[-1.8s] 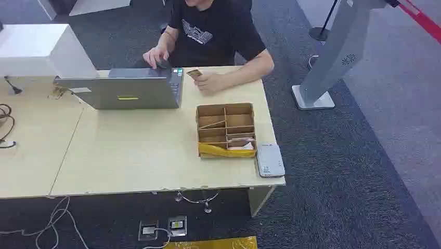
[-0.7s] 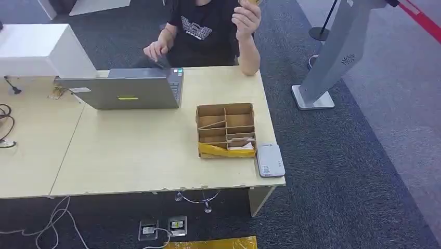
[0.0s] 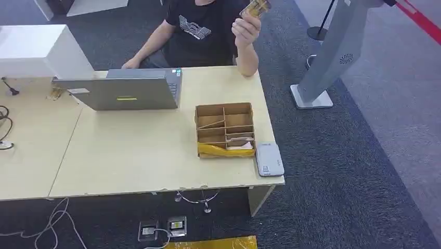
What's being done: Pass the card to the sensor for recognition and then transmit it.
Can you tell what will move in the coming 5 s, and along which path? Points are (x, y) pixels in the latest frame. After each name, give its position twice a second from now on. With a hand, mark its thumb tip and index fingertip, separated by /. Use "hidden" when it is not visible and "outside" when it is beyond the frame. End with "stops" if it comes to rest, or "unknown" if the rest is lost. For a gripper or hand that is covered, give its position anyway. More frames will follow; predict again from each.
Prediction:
gold printed card: (255, 9) (220, 15) (192, 19) (191, 18) (191, 20) (191, 24) (228, 60) (262, 89) (275, 98) (288, 107) (289, 121)
human hand on the left: (136, 68)/(128, 71) (141, 68)/(133, 71) (145, 67)/(138, 71) stops
human hand on the right: (247, 15)/(243, 14) (221, 20)/(218, 22) (200, 23)/(198, 28) (200, 20)/(197, 26) (200, 22)/(198, 27) (201, 24)/(199, 30) (231, 57)/(235, 64) (252, 77)/(259, 82) (256, 72)/(259, 78) (260, 68)/(259, 73) (209, 30)/(208, 40)
five-fingered robot hand: outside outside outside outside (392, 109)/(411, 76) (304, 104)/(324, 65) (280, 100)/(290, 65) (278, 101)/(284, 73) (283, 104)/(289, 85) (289, 108)/(294, 96) (288, 123)/(292, 111)

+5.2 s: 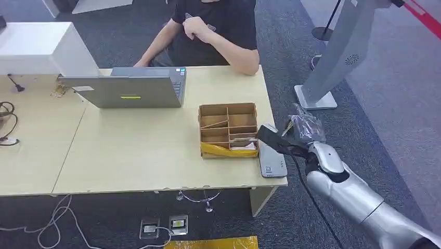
gold printed card: (287, 128) (278, 147) (290, 150) (299, 138) (301, 94) (278, 84) (263, 86) (256, 84) hidden hidden hidden
human hand on the right: (187, 20)/(187, 30) (183, 26)/(183, 35) (182, 28)/(183, 38) (184, 27)/(186, 37) (196, 32)/(197, 42) (236, 62)/(237, 66) (247, 81)/(256, 84) (235, 76)/(240, 79) (202, 62)/(200, 68) (196, 69)/(193, 76) (196, 78)/(194, 85)
five-fingered robot hand: (287, 131)/(291, 118) (277, 150)/(282, 139) (287, 154)/(292, 143) (297, 143)/(303, 131) (299, 99)/(305, 86) (276, 89)/(280, 76) (266, 95)/(269, 79) (261, 106)/(267, 80) (257, 126)/(267, 87) (247, 138)/(255, 100) (237, 144)/(243, 110)

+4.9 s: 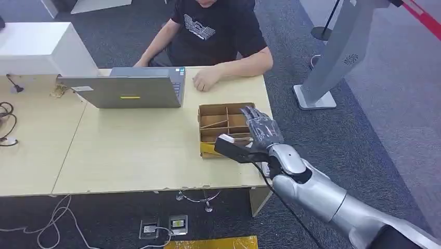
pale beige card: (243, 140) (243, 140) (243, 140) (243, 140) (241, 140) (240, 138) (239, 130) (240, 112) (260, 79) (274, 78) (222, 64)
human hand on the right: (196, 78)/(194, 85) (195, 80)/(192, 87) (195, 80)/(192, 87) (194, 80)/(191, 87) (194, 80)/(190, 87) (194, 80)/(190, 87) (194, 80)/(190, 87) (200, 78)/(199, 85) (229, 66)/(243, 77) (256, 72)/(267, 80) (226, 59)/(226, 65)
five-fingered robot hand: (237, 144)/(243, 109) (238, 144)/(245, 112) (236, 144)/(243, 116) (235, 145)/(242, 118) (237, 146)/(243, 128) (238, 142)/(244, 130) (240, 134)/(243, 121) (243, 114)/(246, 101) (263, 84)/(268, 71) (278, 84)/(282, 71) (285, 101)/(294, 58)

